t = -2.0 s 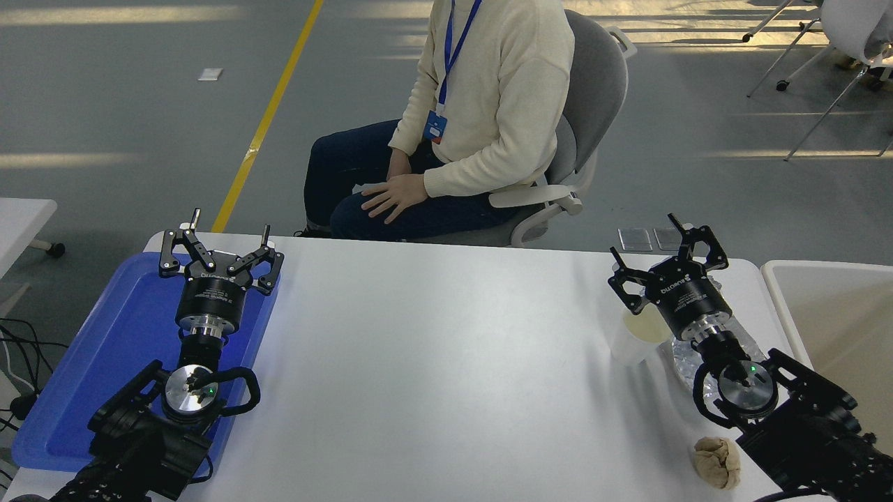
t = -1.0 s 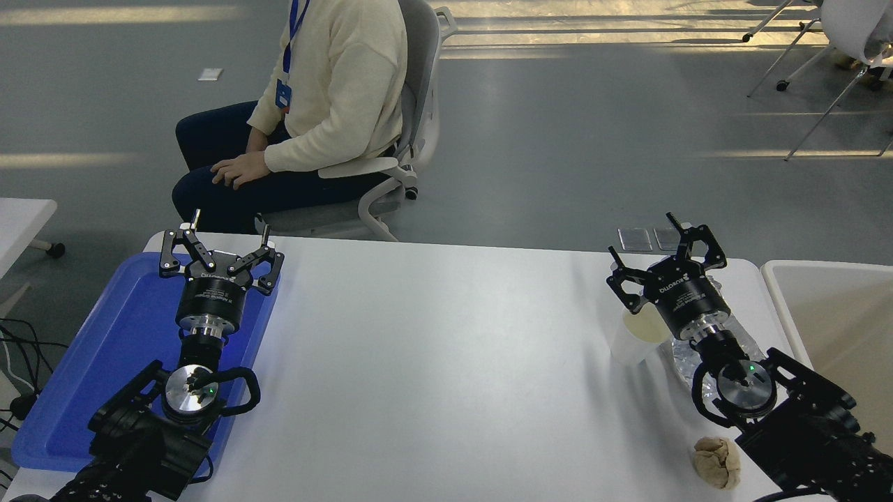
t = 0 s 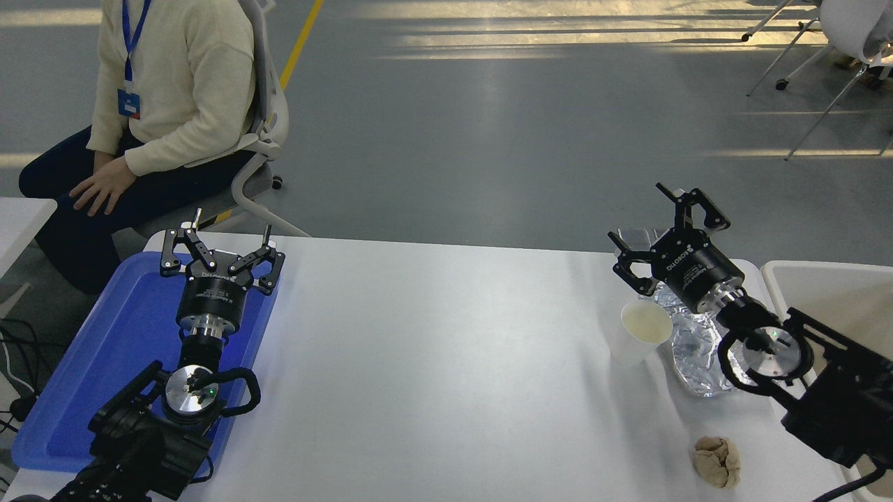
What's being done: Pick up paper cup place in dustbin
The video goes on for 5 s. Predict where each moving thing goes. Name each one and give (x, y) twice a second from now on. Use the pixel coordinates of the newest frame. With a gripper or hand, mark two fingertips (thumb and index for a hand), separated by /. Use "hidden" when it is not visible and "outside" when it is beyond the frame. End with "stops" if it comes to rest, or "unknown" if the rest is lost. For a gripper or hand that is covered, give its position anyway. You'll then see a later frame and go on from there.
left hand: (99, 173)/(92, 183) (38, 187)/(31, 196) (29, 185)/(21, 197) (30, 184)/(22, 196) (31, 183)/(22, 196) (35, 185)/(28, 197) (35, 185)/(28, 198) (38, 185)/(31, 198) stops
right hand: (70, 194)/(75, 208) (37, 184)/(35, 198) (28, 187)/(25, 199) (30, 188)/(27, 200) (31, 177)/(32, 191) (41, 141)/(50, 161) (49, 146)/(56, 167) (92, 155)/(93, 174) (102, 146)/(106, 162) (89, 154)/(85, 172) (81, 153)/(74, 167)
robot's right gripper: (653, 187)/(610, 232) (642, 166)/(624, 223) (597, 206)/(618, 254) (590, 246)/(638, 269) (601, 268)/(660, 270) (597, 322)/(665, 317) (603, 326)/(674, 326) (640, 307)/(710, 304) (655, 286)/(716, 278) (650, 302)/(705, 294) (635, 316)/(685, 308)

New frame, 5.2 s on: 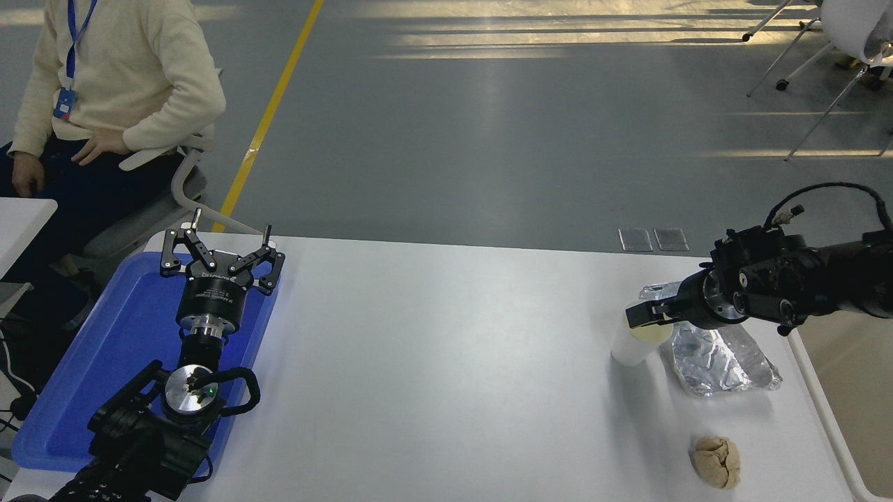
white paper cup: (640, 333) (639, 333) (634, 328) (627, 307) (620, 263) (624, 224) (643, 208) (729, 207) (841, 227) hidden hidden
left hand: (42, 180)/(35, 194) (45, 180)/(36, 195) (44, 181)/(37, 195) (44, 181)/(37, 195) (41, 181)/(34, 195) (21, 147)/(16, 159) outside outside (4, 82)/(0, 91) stops
right hand: (80, 149)/(73, 160) (110, 126)/(104, 141) (68, 93)/(60, 110) (17, 50)/(2, 66) (10, 34)/(0, 49) (3, 44)/(0, 60) (0, 82)/(0, 99) (0, 107)/(0, 126) (0, 96)/(0, 117) (1, 85)/(0, 106) (3, 85)/(0, 105)
robot's right gripper: (636, 321)/(684, 314) (653, 330)/(665, 328) (657, 328)/(657, 328) (648, 309)/(648, 309) (638, 253)/(638, 253) (648, 214)/(648, 214) (663, 200)/(663, 200) (746, 200)/(746, 200) outside outside outside

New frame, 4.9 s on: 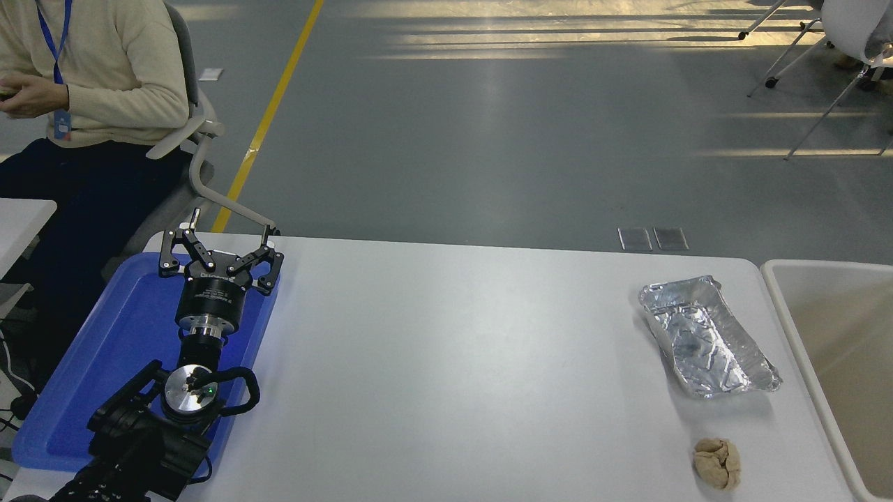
white paper cup: hidden hidden (881, 359) (866, 371) hidden hidden hidden hidden hidden hidden hidden
robot's right gripper: outside outside outside (863, 371)/outside (858, 345)/outside (836, 260)/outside (767, 202)/(825, 219) (706, 212)/(765, 216) (655, 233)/(716, 227) (592, 255)/(655, 249) (580, 274)/(649, 276)

